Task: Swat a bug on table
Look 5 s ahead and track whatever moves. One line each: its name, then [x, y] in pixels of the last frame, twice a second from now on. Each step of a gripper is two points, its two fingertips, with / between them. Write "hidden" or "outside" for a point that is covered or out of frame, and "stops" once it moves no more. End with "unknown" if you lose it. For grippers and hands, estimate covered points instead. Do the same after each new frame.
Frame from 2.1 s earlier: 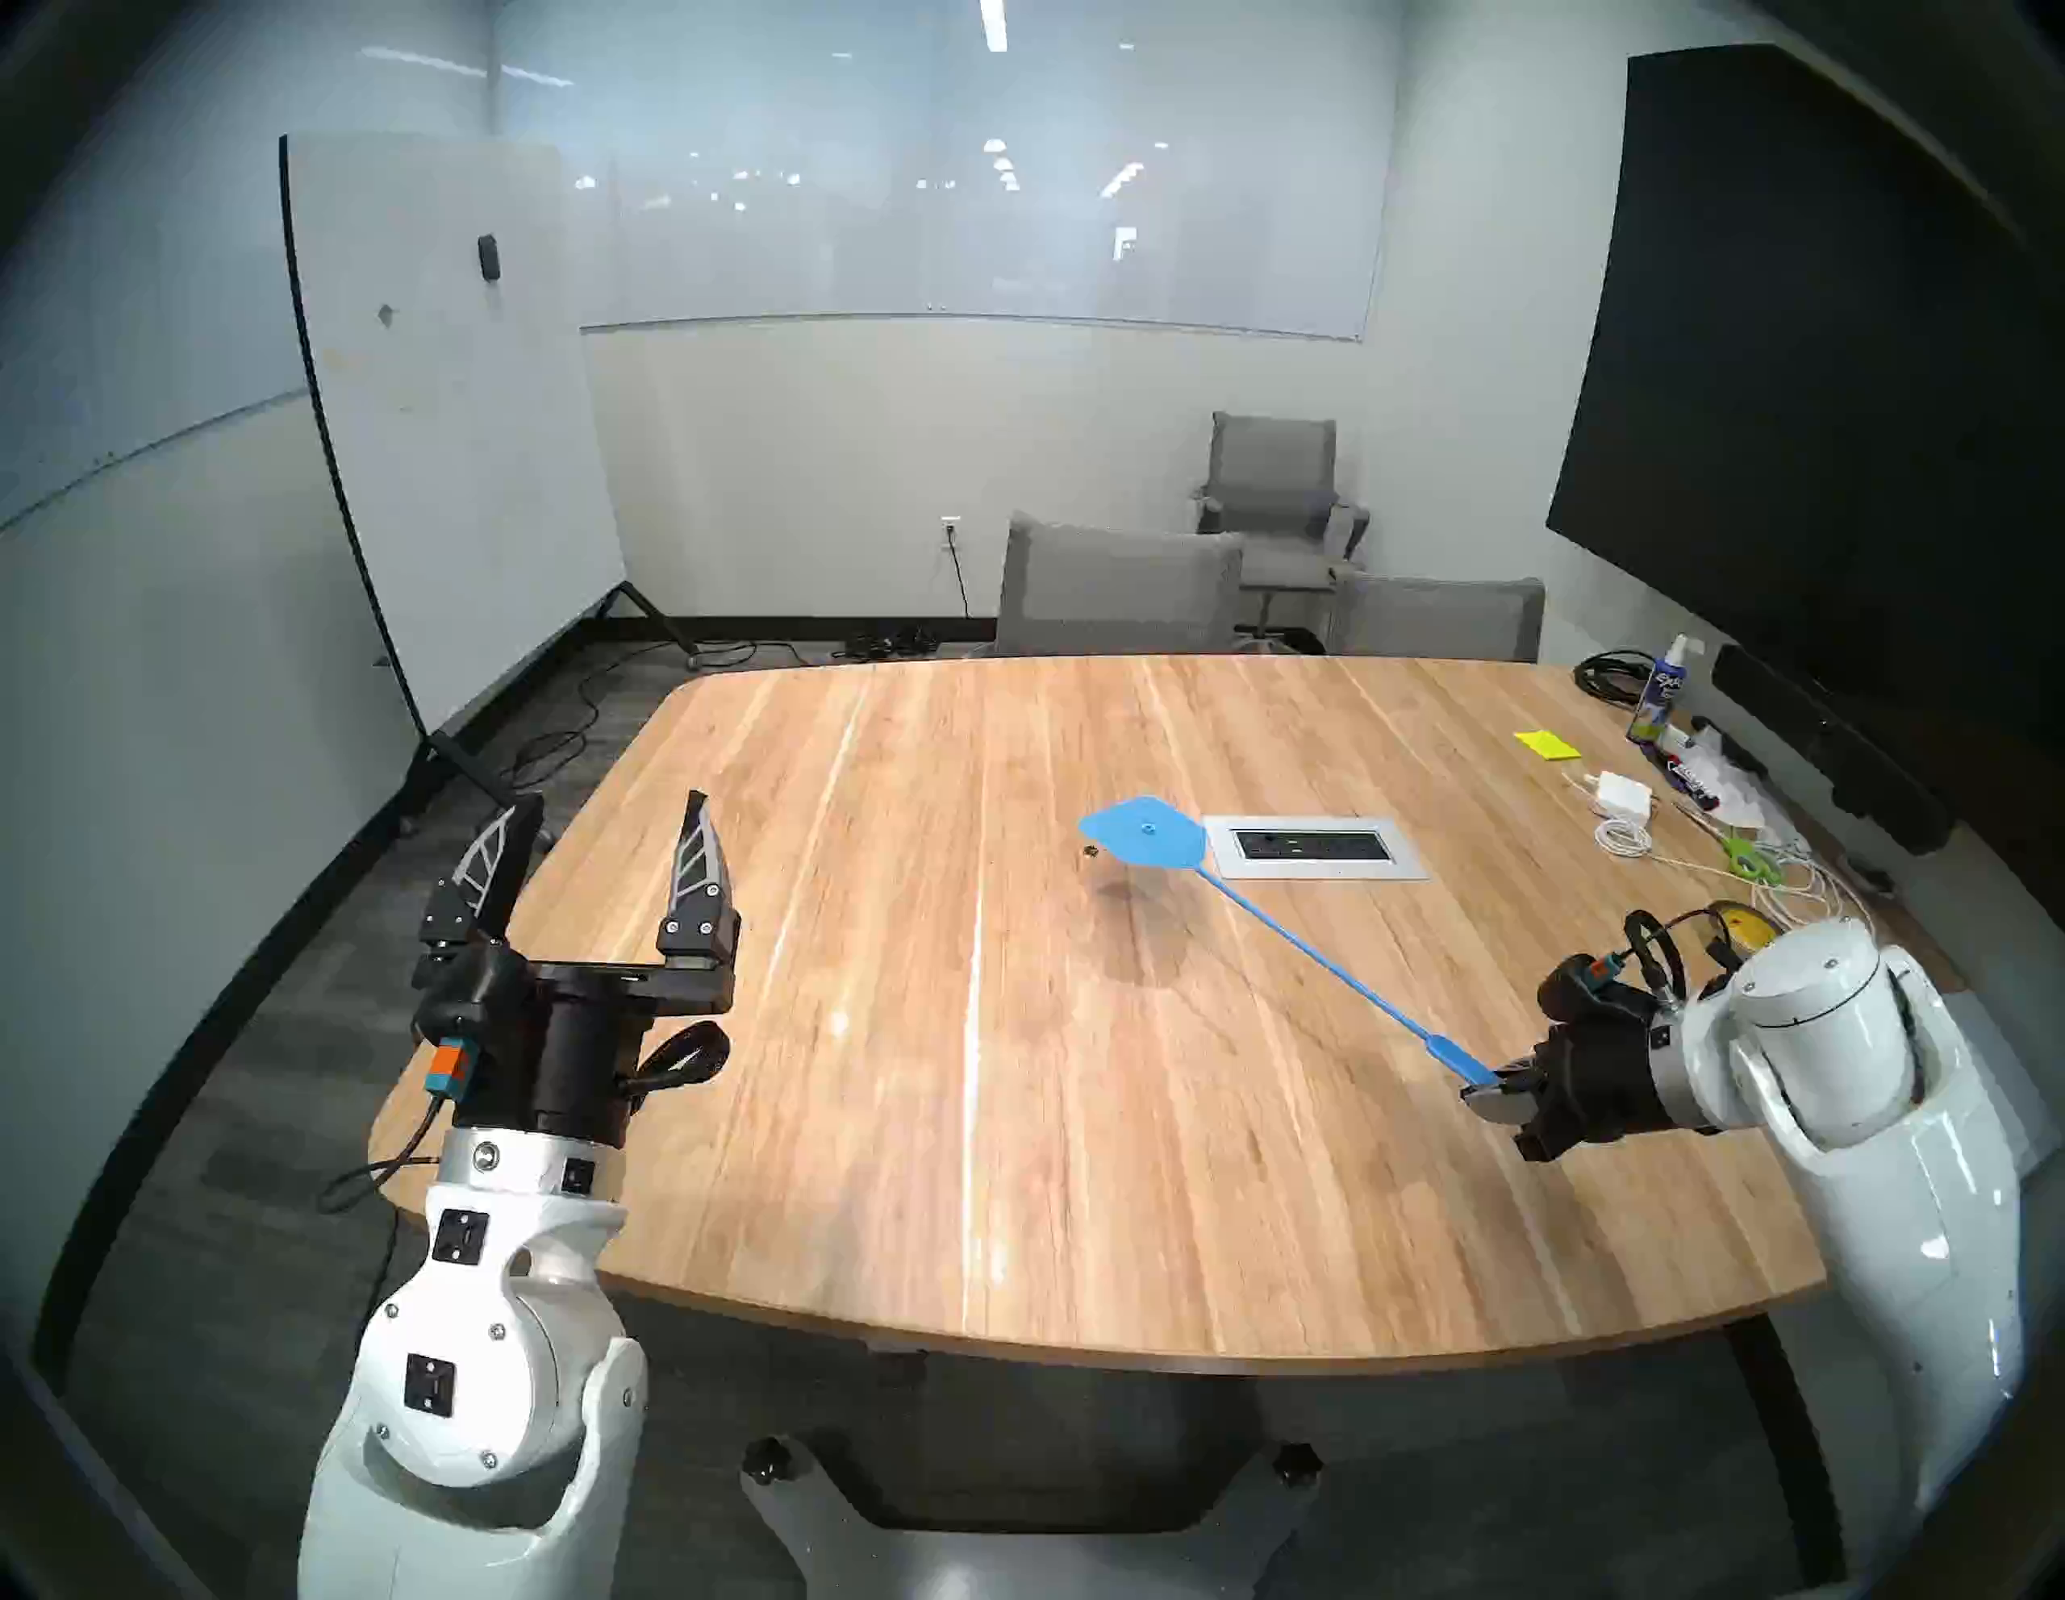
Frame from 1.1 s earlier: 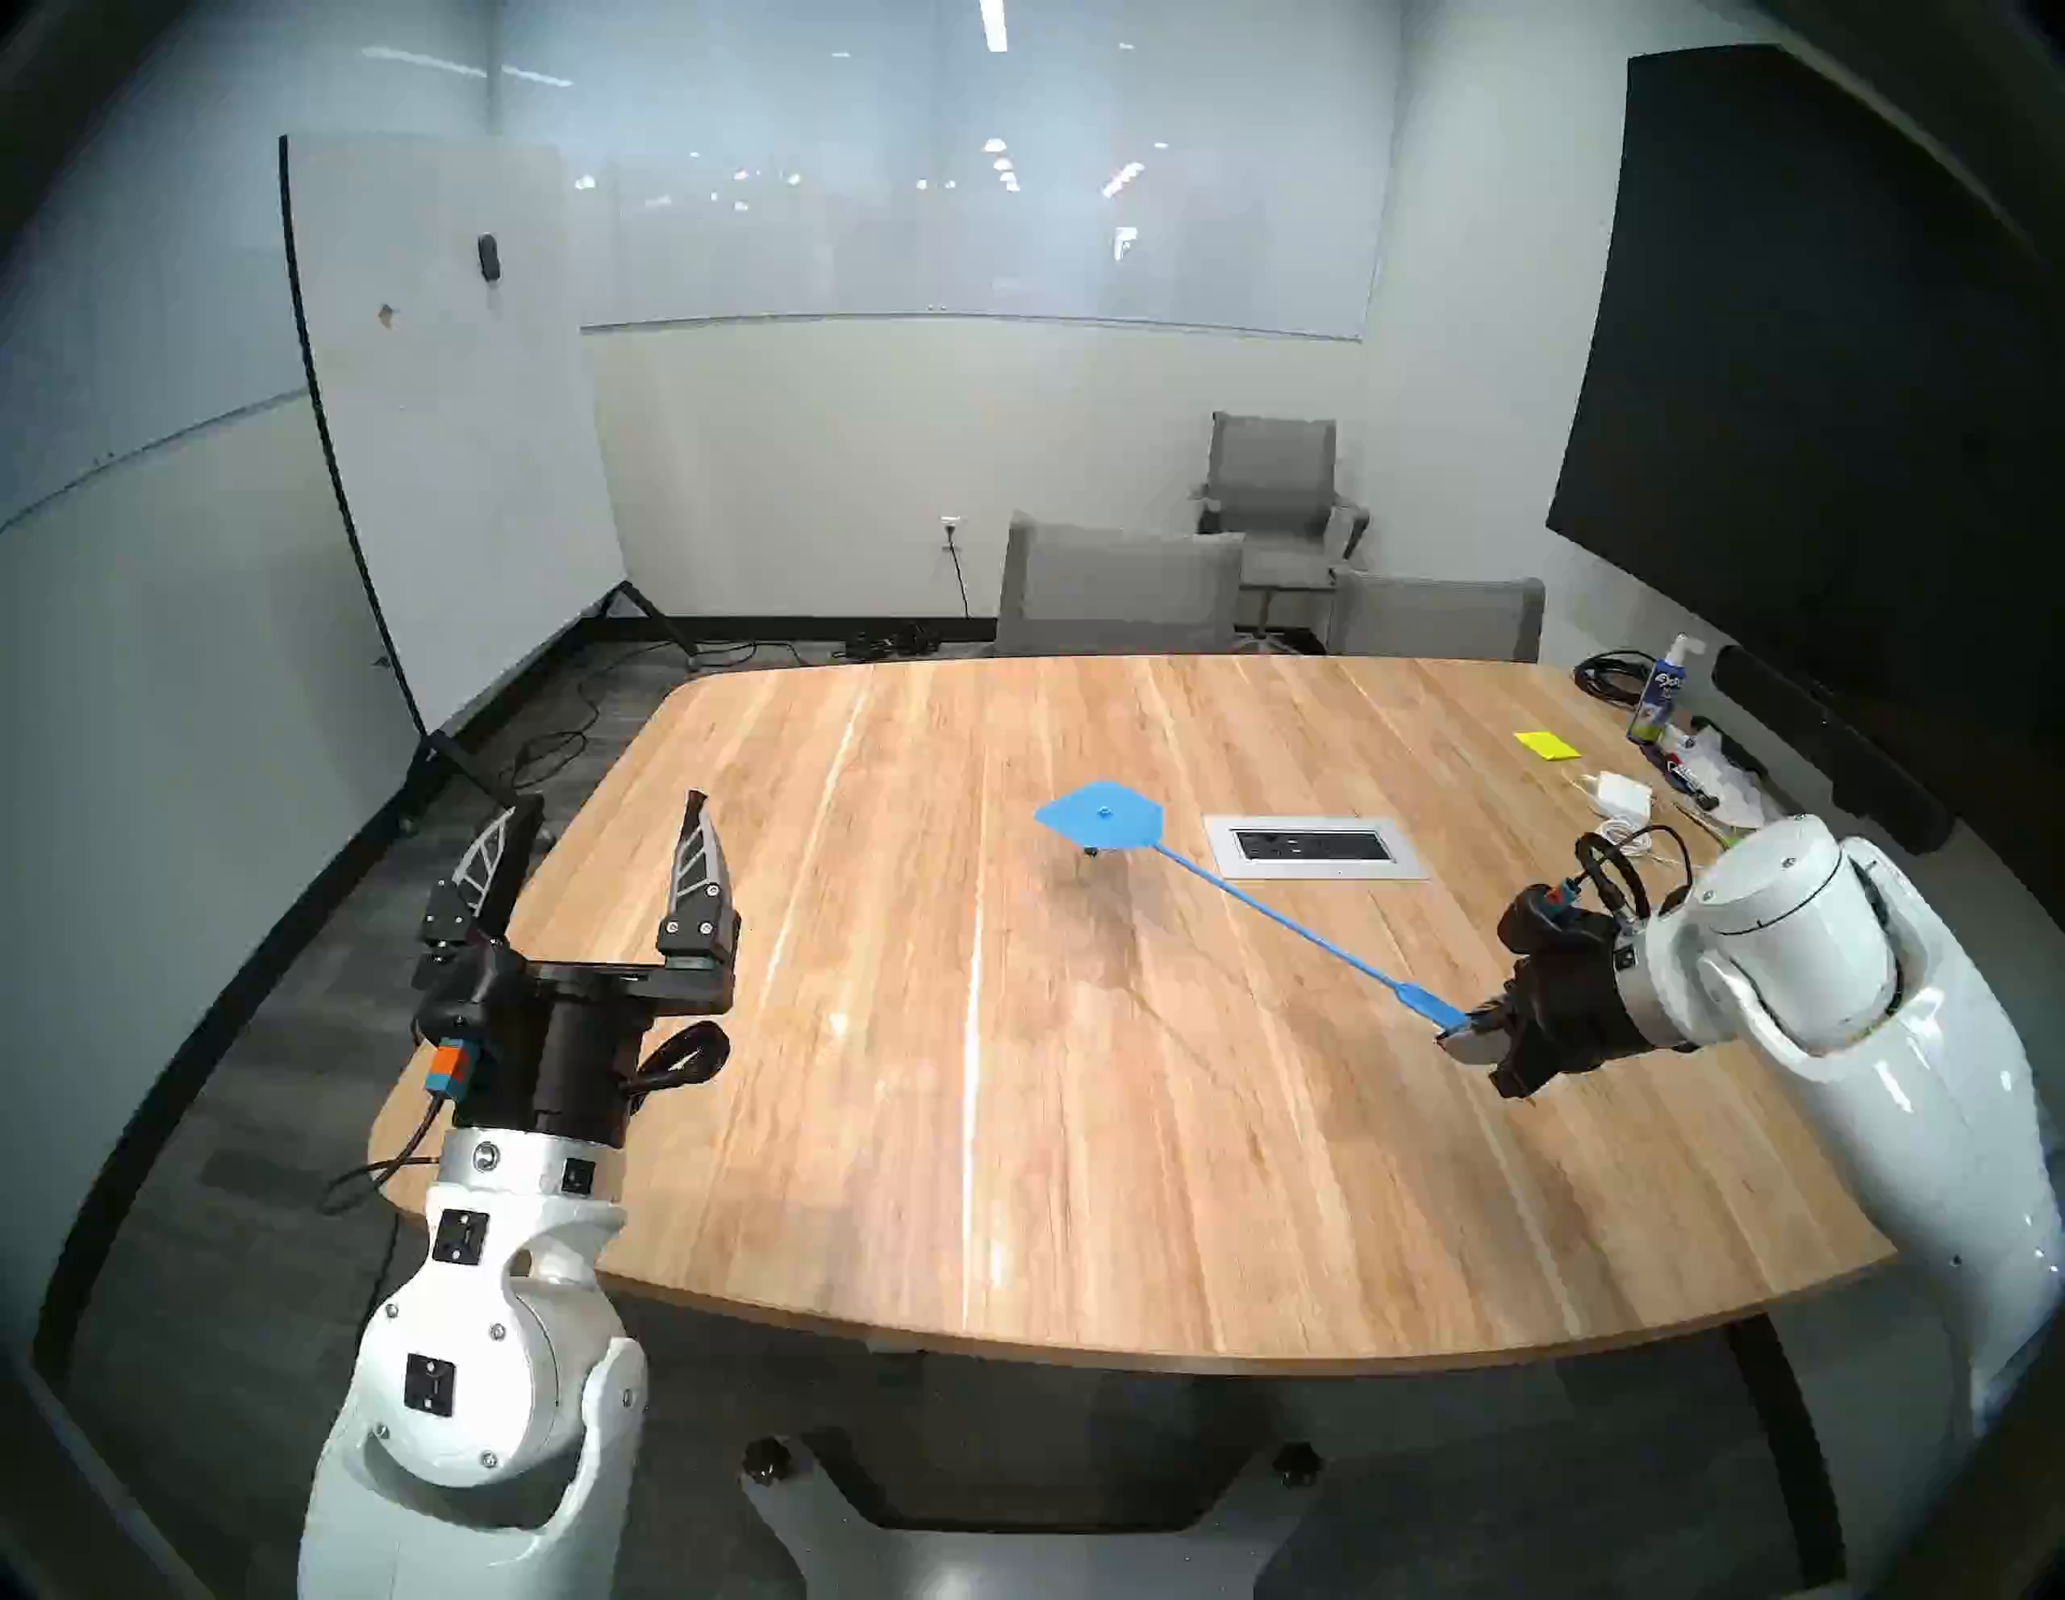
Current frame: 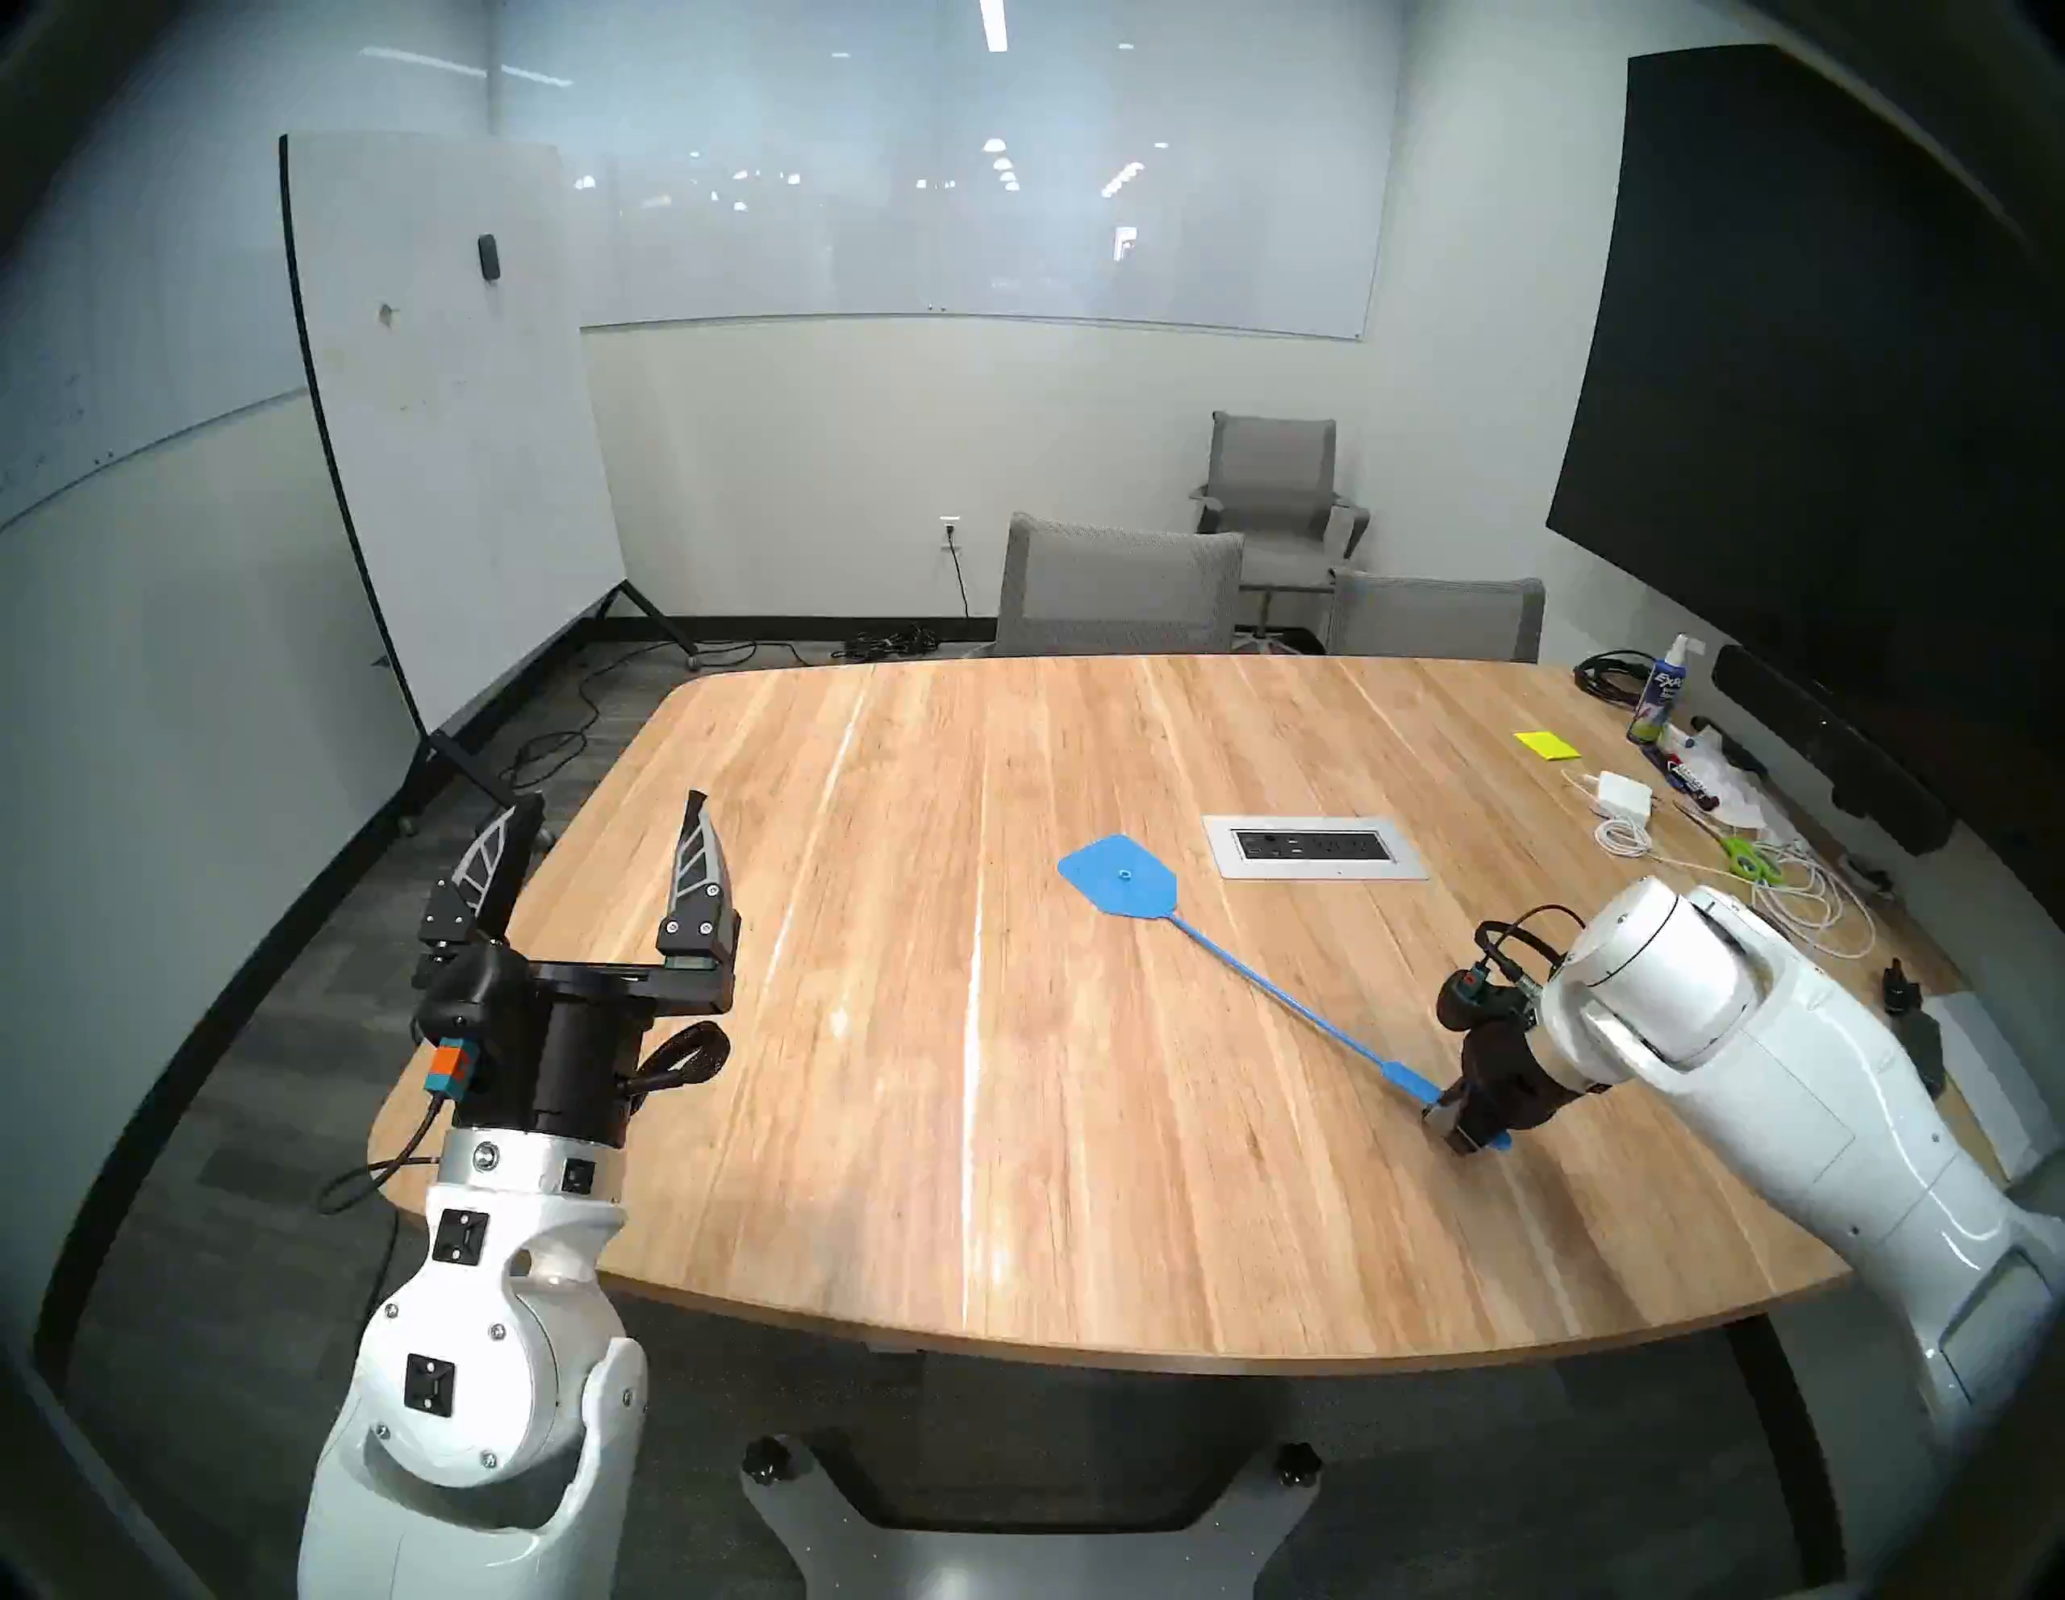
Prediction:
blue fly swatter: [1258, 981] [1258, 925] [1258, 869] [1266, 906] [1277, 959] [1283, 925] [1283, 892] [1272, 920] [1262, 948] [1255, 942] [1258, 902]
robot's right gripper: [1439, 1119]/[1432, 1127] [1450, 1056]/[1443, 1064] [1453, 1005]/[1447, 1013] [1452, 1026]/[1445, 1032] [1452, 1119]/[1446, 1126] [1468, 1054]/[1462, 1061] [1474, 1002]/[1467, 1009] [1422, 1001]/[1415, 1009] [1437, 1080]/[1431, 1088] [1439, 1071]/[1433, 1080] [1454, 997]/[1448, 1005]

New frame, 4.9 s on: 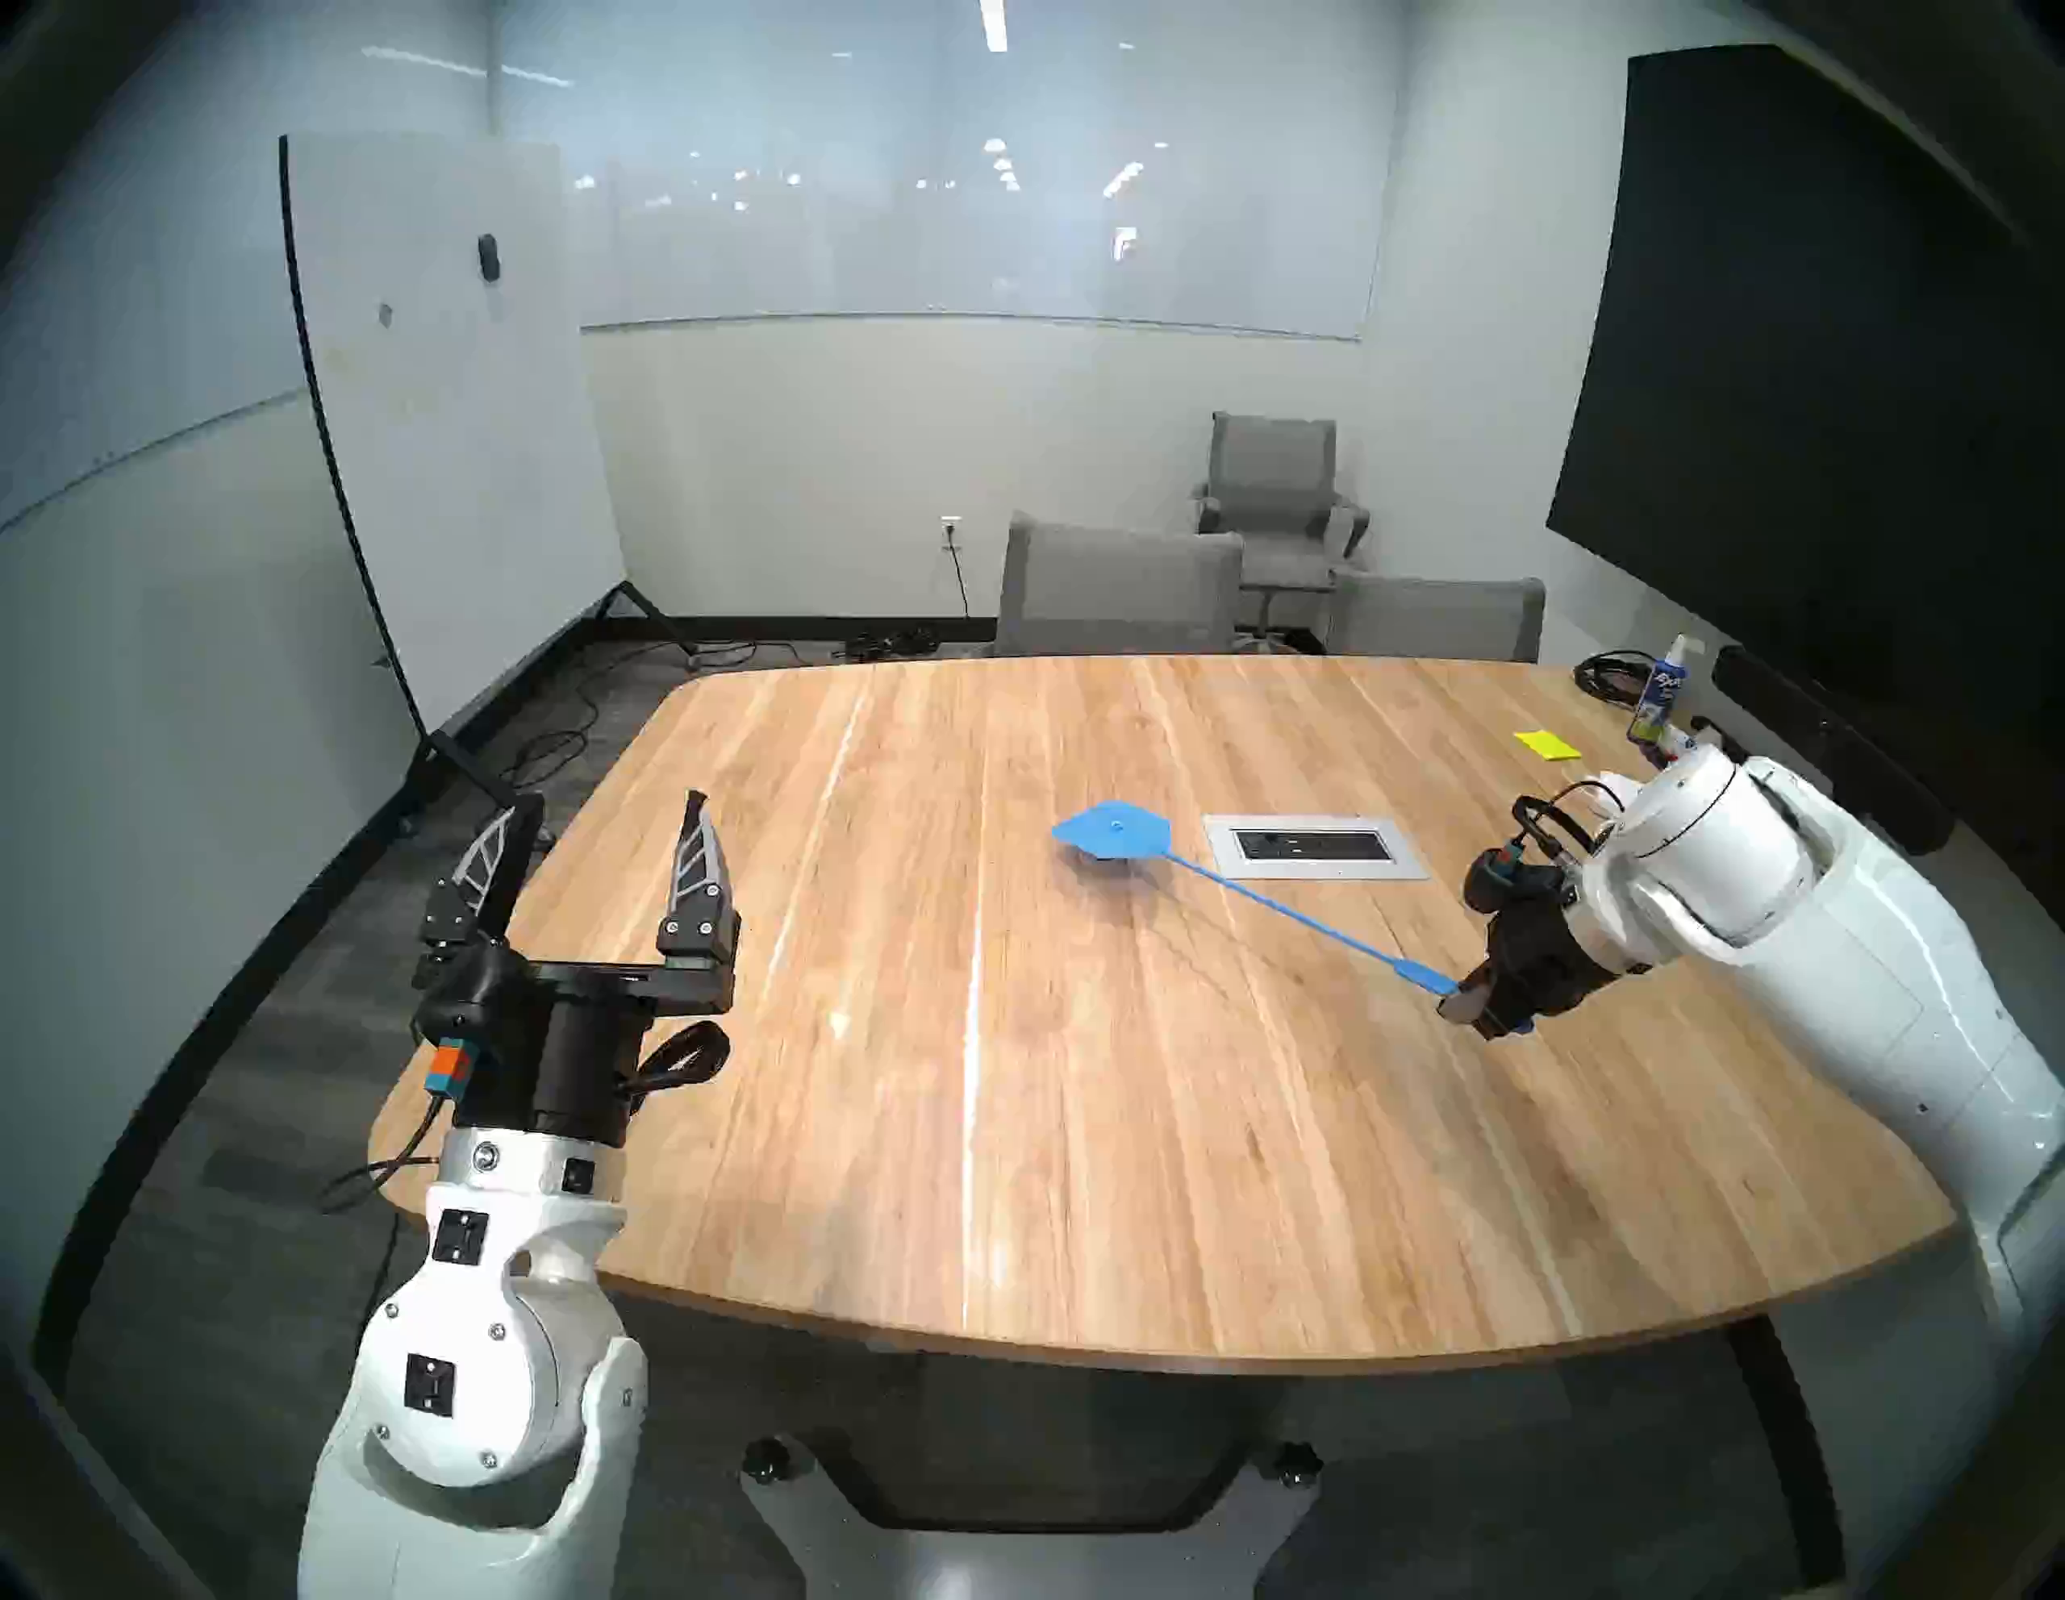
blue fly swatter: [1255, 897] [1271, 923] [1287, 950] [1280, 968] [1280, 932] [1307, 912] [1364, 914] [1459, 941] [1514, 947] [1542, 939] [1529, 939]
robot's right gripper: [1450, 1011]/[1444, 1019] [1471, 951]/[1464, 959] [1481, 1048]/[1475, 1057] [1488, 1100]/[1482, 1110] [1484, 1048]/[1478, 1057] [1508, 1010]/[1502, 1019] [1577, 1053]/[1570, 1061] [1662, 1082]/[1656, 1089] [1727, 1092]/[1721, 1098] [1732, 1094]/[1727, 1100] [1711, 1102]/[1705, 1108]

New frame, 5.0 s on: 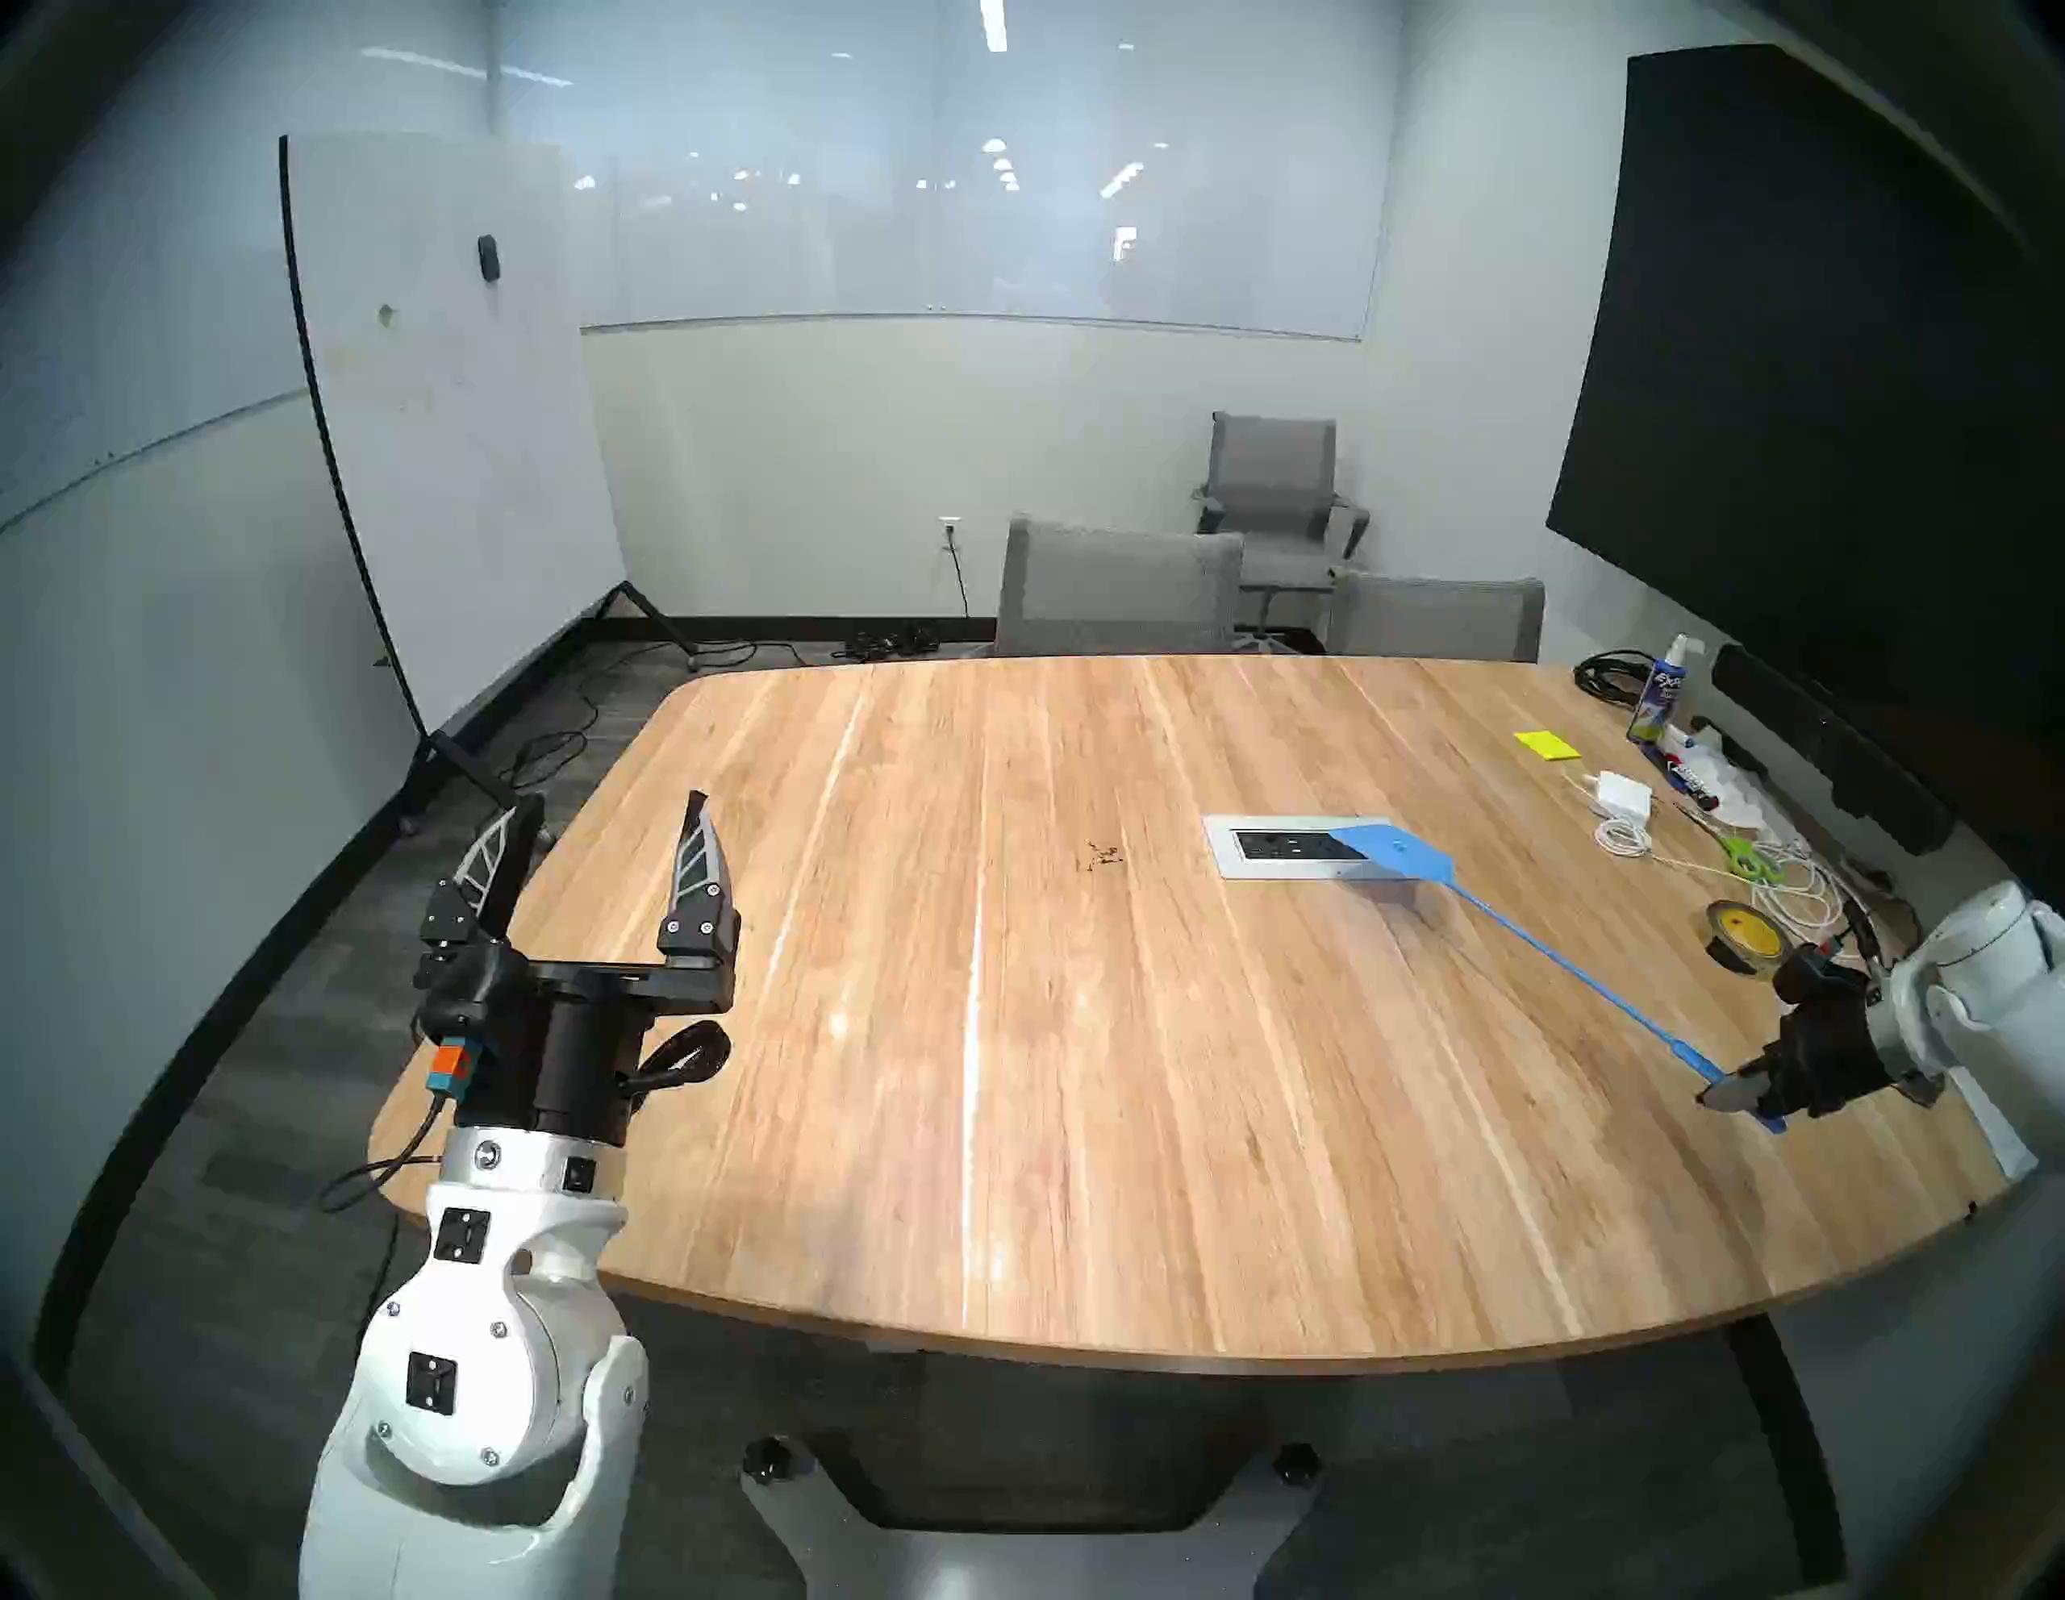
blue fly swatter: [1529, 939] [1529, 936] [1545, 947] [1562, 959] [1555, 973] [1531, 993] [1516, 1004] stops
robot's right gripper: [1711, 1102]/[1705, 1108] [1695, 1102]/[1688, 1108] [1702, 1123]/[1693, 1129] [1707, 1156]/[1697, 1161] [1689, 1173]/[1679, 1177] [1661, 1190]/[1651, 1194] [1671, 1168]/[1647, 1177] [1714, 1135]/[1647, 1161] [1738, 1132]/[1670, 1157] [1752, 1179]/[1687, 1207] [1702, 1226]/[1633, 1249]

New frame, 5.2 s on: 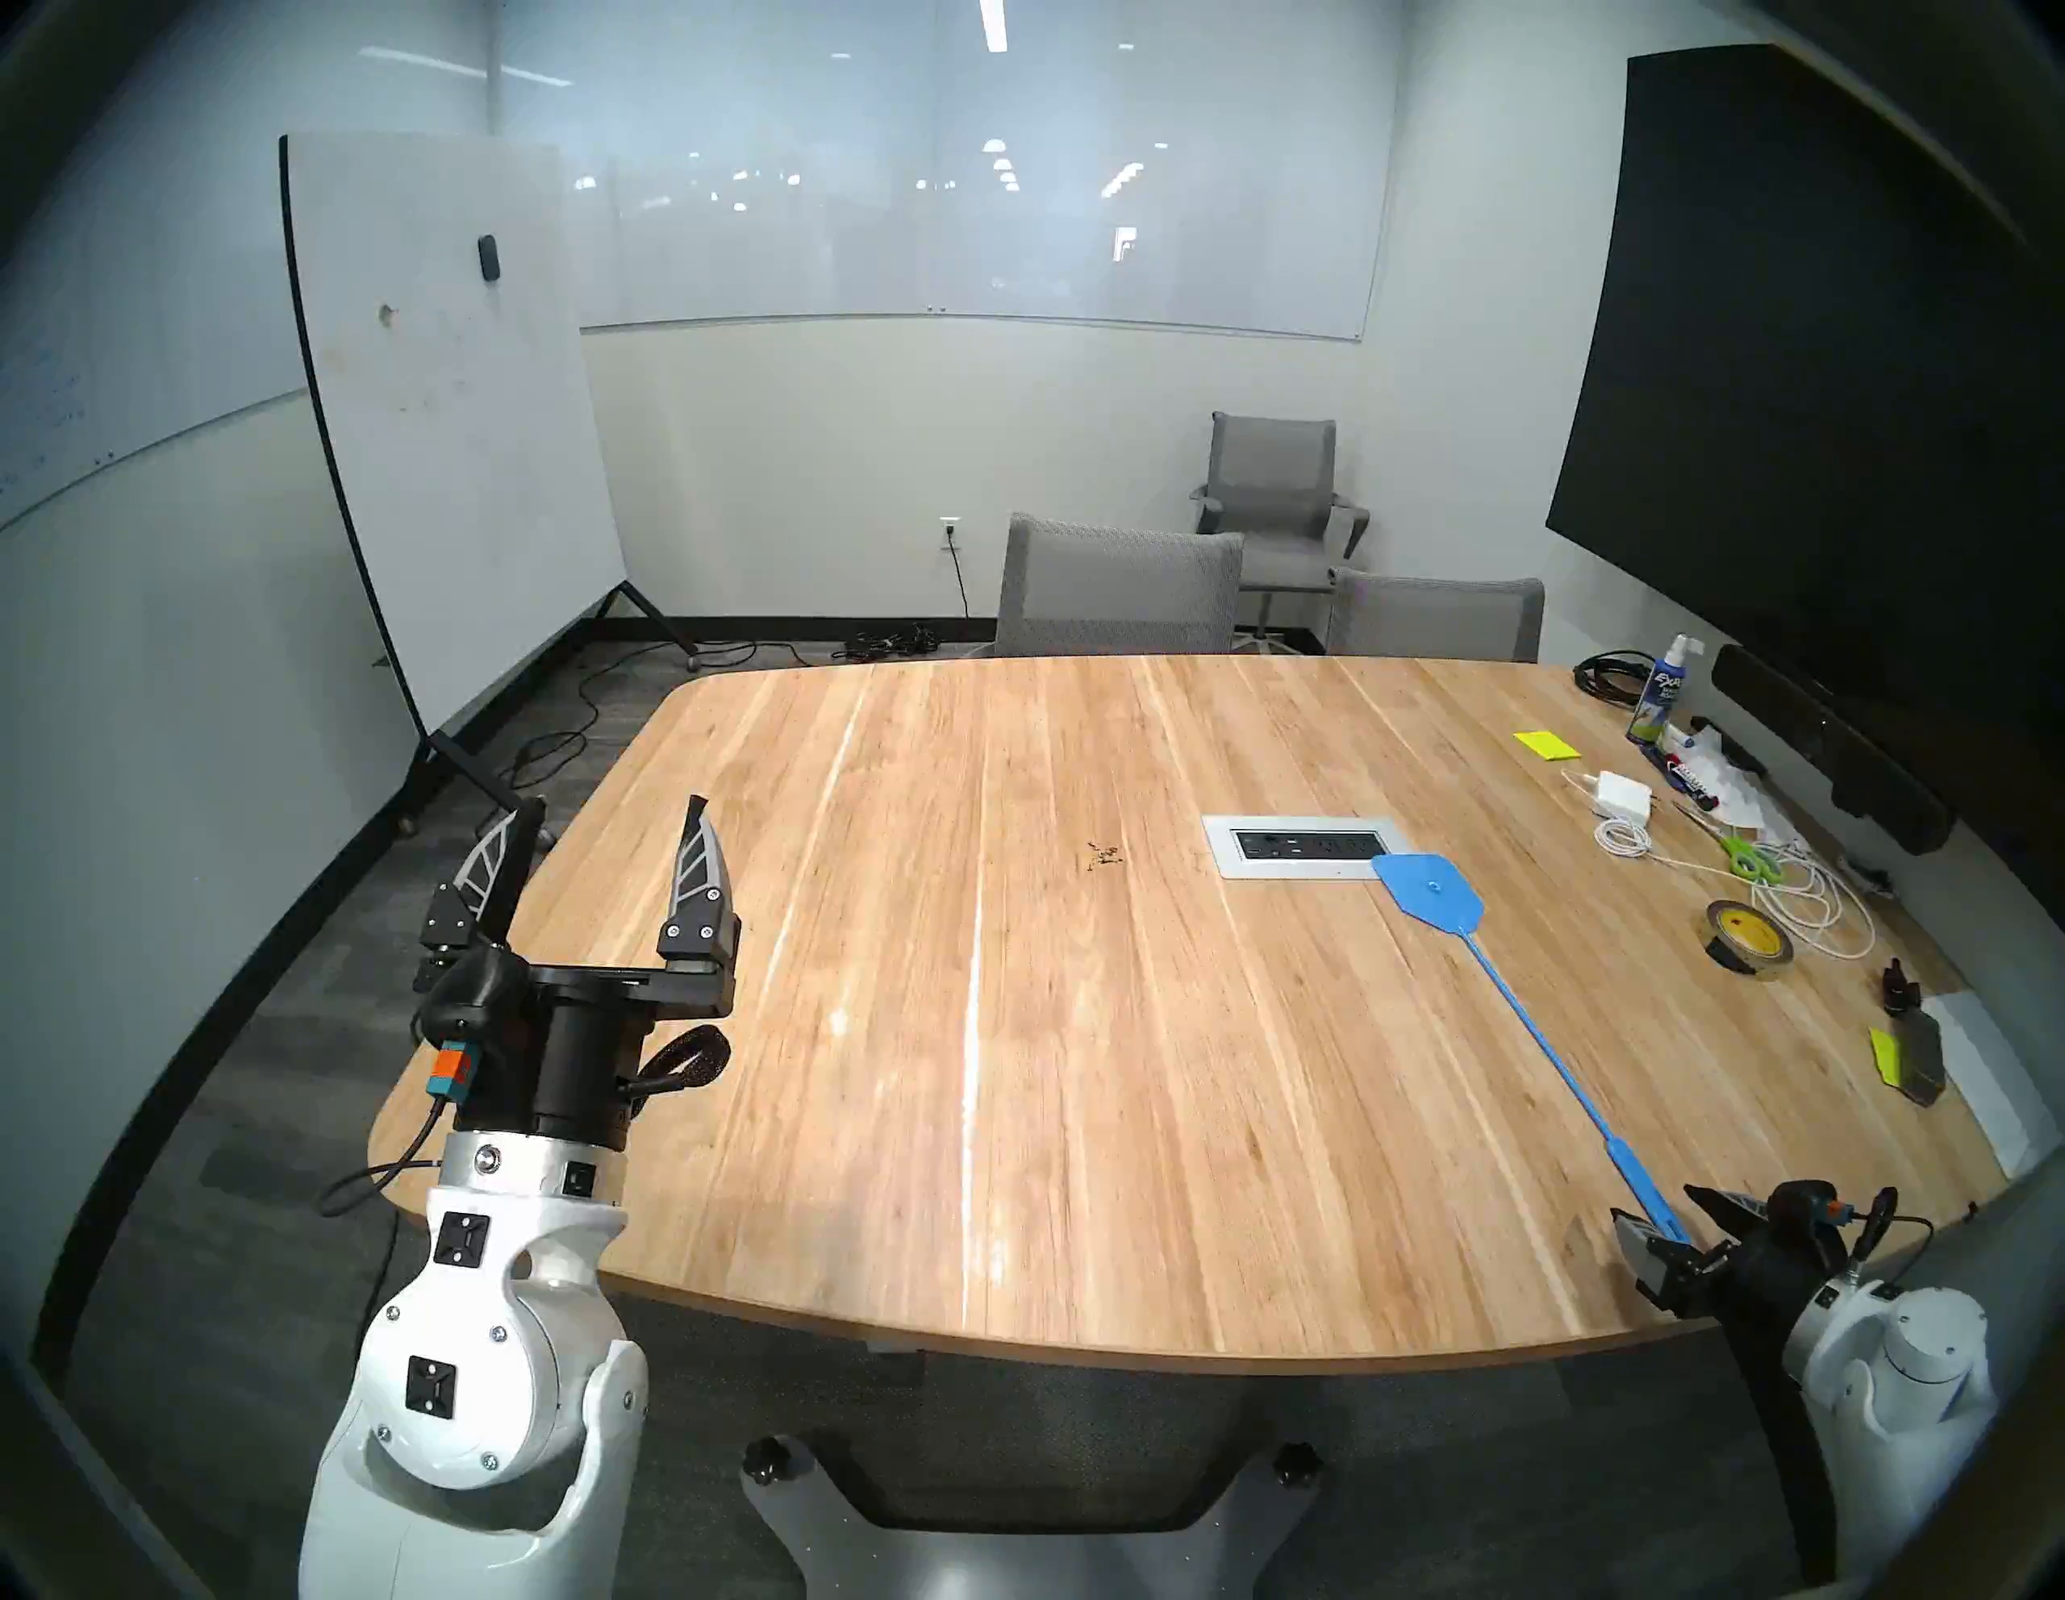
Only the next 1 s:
robot's right gripper: [1692, 1195]/[1620, 1215] [1694, 1134]/[1620, 1159] [1693, 1127]/[1615, 1158]

